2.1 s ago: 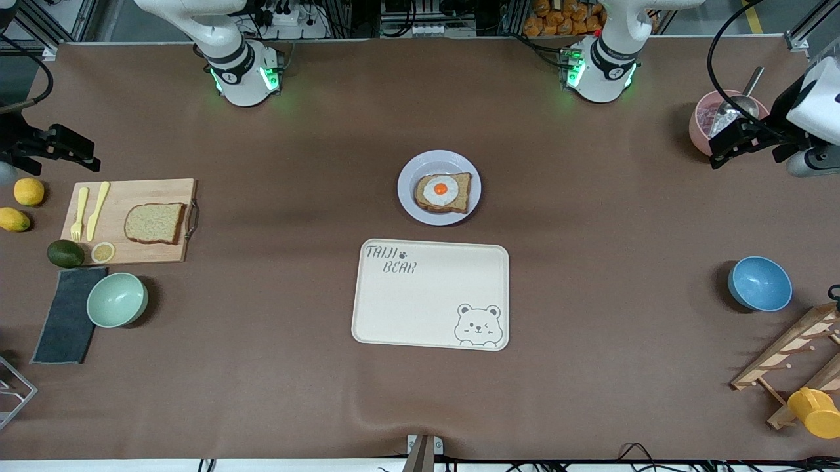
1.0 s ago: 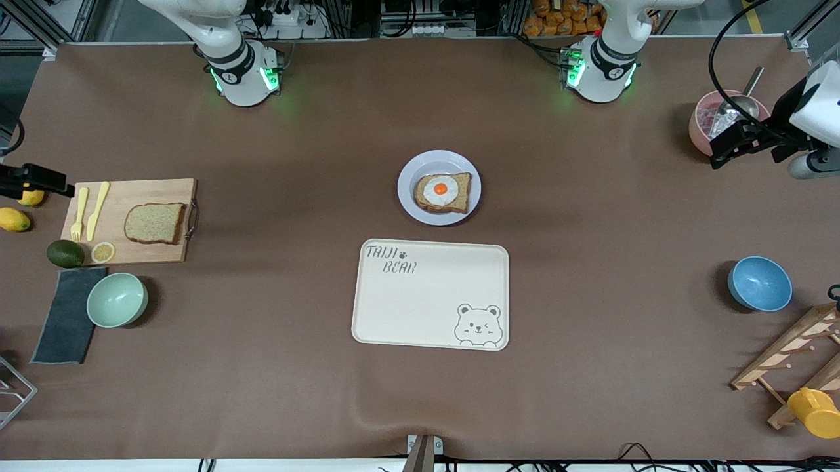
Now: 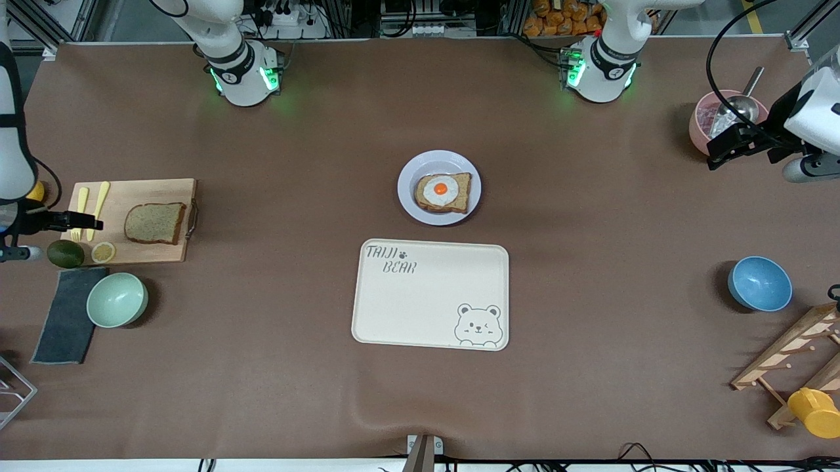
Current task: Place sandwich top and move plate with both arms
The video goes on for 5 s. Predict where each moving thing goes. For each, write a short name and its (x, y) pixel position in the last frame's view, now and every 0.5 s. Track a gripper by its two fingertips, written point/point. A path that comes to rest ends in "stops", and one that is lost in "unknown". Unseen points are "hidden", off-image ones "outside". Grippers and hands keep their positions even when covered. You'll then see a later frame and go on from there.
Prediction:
plain bread slice: (155, 223) (155, 223) (155, 223) (155, 223) (154, 223) (152, 222) (146, 223) (137, 224) (160, 234) (227, 251) (309, 234)
robot's right gripper: (64, 226)/(98, 225) (92, 228)/(122, 227) (106, 226)/(134, 226) (115, 226)/(139, 225) (127, 227)/(137, 226) (130, 226)/(133, 226) (121, 225)/(125, 225) (106, 224)/(109, 223) (123, 239)/(126, 238) (195, 254)/(199, 254) (289, 232)/(293, 231)

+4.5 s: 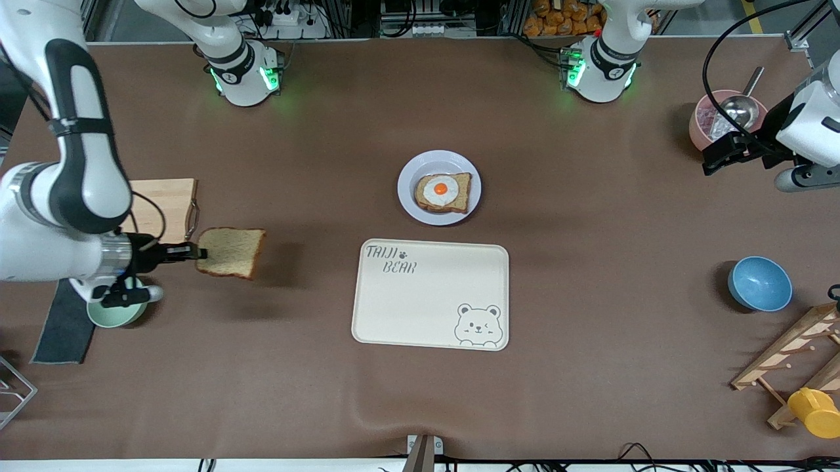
plain bread slice: (231, 252) (314, 232) (383, 215) (409, 204) (435, 194) (437, 191) stops
robot's left gripper: (707, 171)/(762, 164) (709, 171)/(763, 164) (711, 172)/(765, 164) (711, 172)/(766, 164) (711, 172)/(766, 164) (711, 172)/(766, 164) (712, 172)/(766, 164) (712, 172)/(767, 164) (713, 172)/(767, 164) (708, 172)/(762, 165) (697, 172)/(744, 167)
robot's right gripper: (200, 254)/(204, 253) (294, 230)/(299, 229) (358, 215)/(363, 215) (396, 202)/(400, 202) (406, 190)/(411, 190) (409, 185)/(413, 184) (410, 185)/(414, 184) (414, 184)/(419, 183) (405, 187)/(430, 181) (390, 193)/(418, 186) (312, 229)/(344, 221)

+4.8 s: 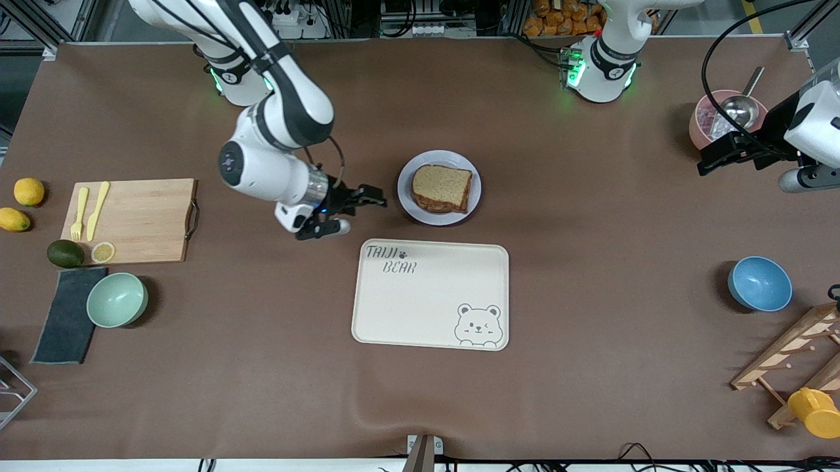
robot's left gripper: (702, 171)/(752, 165) (679, 173)/(723, 169) (655, 178)/(690, 175) (623, 186)/(650, 182) (596, 188)/(616, 184) (581, 184)/(593, 186) (568, 181)/(571, 188) (551, 185)/(549, 190) (527, 182)/(524, 188) (516, 187)/(515, 192) (499, 194)/(502, 198)
robot's right gripper: (354, 212)/(383, 205) (257, 238)/(292, 230) (161, 240)/(202, 235) (81, 204)/(128, 202) (27, 170)/(79, 165) (36, 152)/(85, 153) (39, 140)/(89, 141) (42, 149)/(93, 149) stops

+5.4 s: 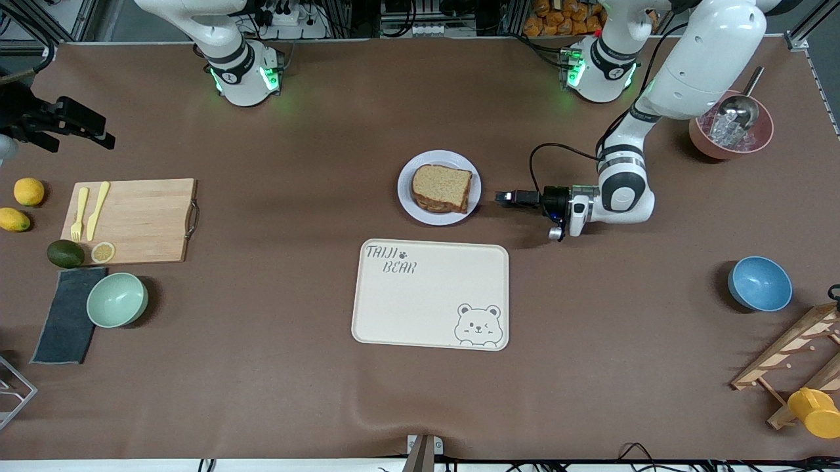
robot's left gripper: (495, 197)/(498, 201) (484, 195)/(487, 200) (481, 197)/(485, 203) (476, 197)/(481, 203) (473, 193)/(477, 200) (470, 193)/(472, 197) (471, 195)/(472, 196) (471, 196)/(471, 196) (471, 196)/(471, 197) (471, 199)/(471, 199) (472, 203)/(472, 203)
robot's right gripper: (59, 147)/(111, 144) (59, 145)/(111, 142) (58, 144)/(109, 141) (57, 142)/(108, 139) (57, 142)/(109, 139) (56, 142)/(108, 139) (56, 142)/(108, 139) (56, 141)/(108, 138) (55, 141)/(108, 138) (48, 139)/(101, 136) (42, 136)/(96, 133)

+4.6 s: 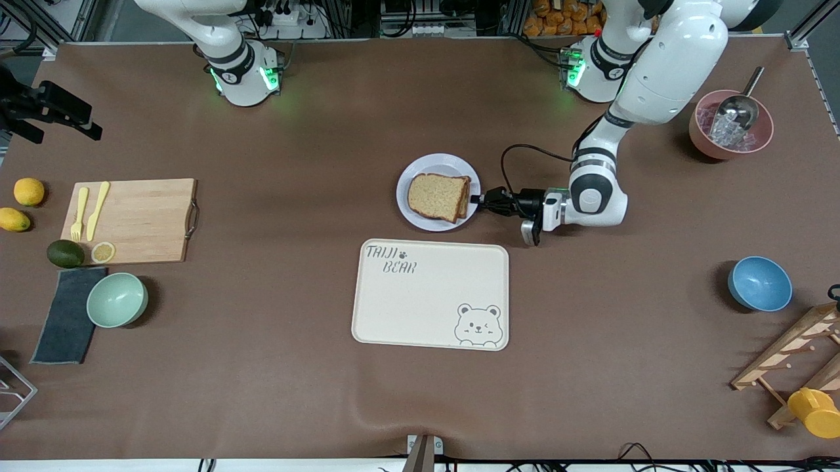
plain bread slice: (437, 197) (438, 200) (436, 204) (433, 210) (428, 222) (425, 236) (428, 264) (436, 275) (445, 286) (455, 295) (456, 295)
round white plate: (438, 193) (439, 196) (438, 200) (435, 206) (429, 218) (426, 230) (428, 257) (436, 268) (444, 279) (453, 288) (454, 288)
bread slice with fried egg: (441, 197) (442, 200) (440, 204) (438, 210) (432, 221) (429, 234) (432, 260) (440, 271) (448, 281) (457, 289) (459, 290)
robot's left gripper: (471, 200)/(472, 200) (473, 203)/(473, 204) (473, 207)/(473, 208) (471, 210)/(472, 211) (467, 223)/(467, 224) (466, 234)/(466, 235) (468, 259)/(468, 260) (476, 273)/(477, 273) (482, 280)/(482, 280) (492, 287)/(493, 287) (491, 286)/(492, 286)

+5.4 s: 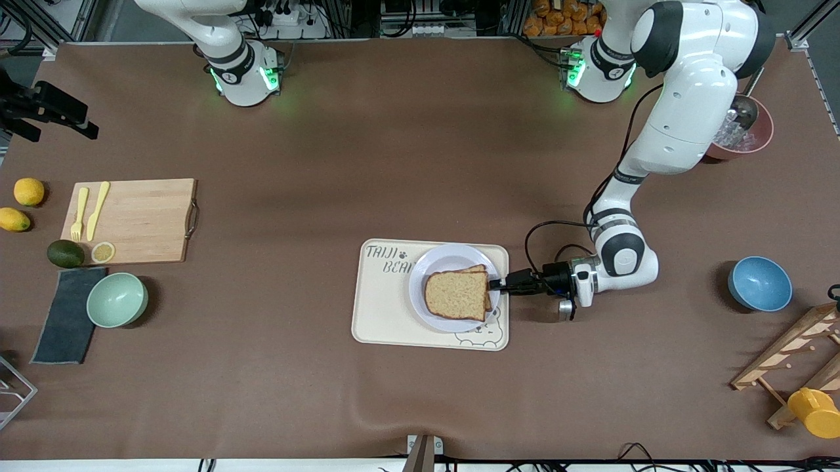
robot's left gripper: (491, 286)/(492, 289) (500, 287)/(502, 296) (510, 289)/(512, 298) (515, 290)/(518, 297) (536, 285)/(545, 291) (581, 279)/(605, 285) (633, 263)/(666, 269) (672, 229)/(715, 230) (712, 200)/(764, 197) (734, 177)/(789, 172) (747, 161)/(804, 156)

